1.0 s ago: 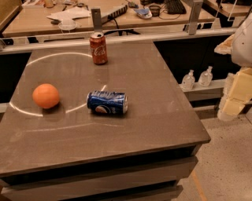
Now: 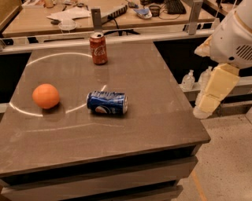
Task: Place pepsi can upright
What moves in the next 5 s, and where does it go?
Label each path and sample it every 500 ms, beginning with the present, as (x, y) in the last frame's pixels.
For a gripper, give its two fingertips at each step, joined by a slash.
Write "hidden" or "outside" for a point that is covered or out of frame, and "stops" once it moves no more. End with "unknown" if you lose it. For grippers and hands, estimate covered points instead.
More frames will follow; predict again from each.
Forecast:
blue Pepsi can: (107, 103) (107, 103) (107, 103) (107, 103) (107, 103) (107, 103) (107, 103) (108, 102) (106, 99) (98, 83) (102, 71)
robot gripper: (200, 115)/(196, 52) (165, 117)/(166, 58) (147, 119)/(149, 59) (118, 127)/(123, 67) (93, 130)/(100, 72) (85, 126)/(93, 74) (87, 123)/(96, 76) (94, 114)/(99, 87) (93, 108)/(98, 88) (86, 90)/(92, 70) (91, 74)/(99, 54)

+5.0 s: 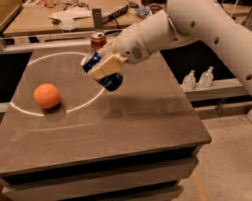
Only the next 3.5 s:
blue Pepsi can: (102, 71) (111, 73) (116, 79) (117, 84) (118, 89) stops
robot gripper: (91, 74)/(99, 54) (103, 75)/(108, 56) (110, 82)/(113, 63) (113, 87)/(115, 68) (116, 92)/(118, 73) (123, 95)/(121, 70) (142, 103)/(128, 59) (156, 98)/(150, 51)

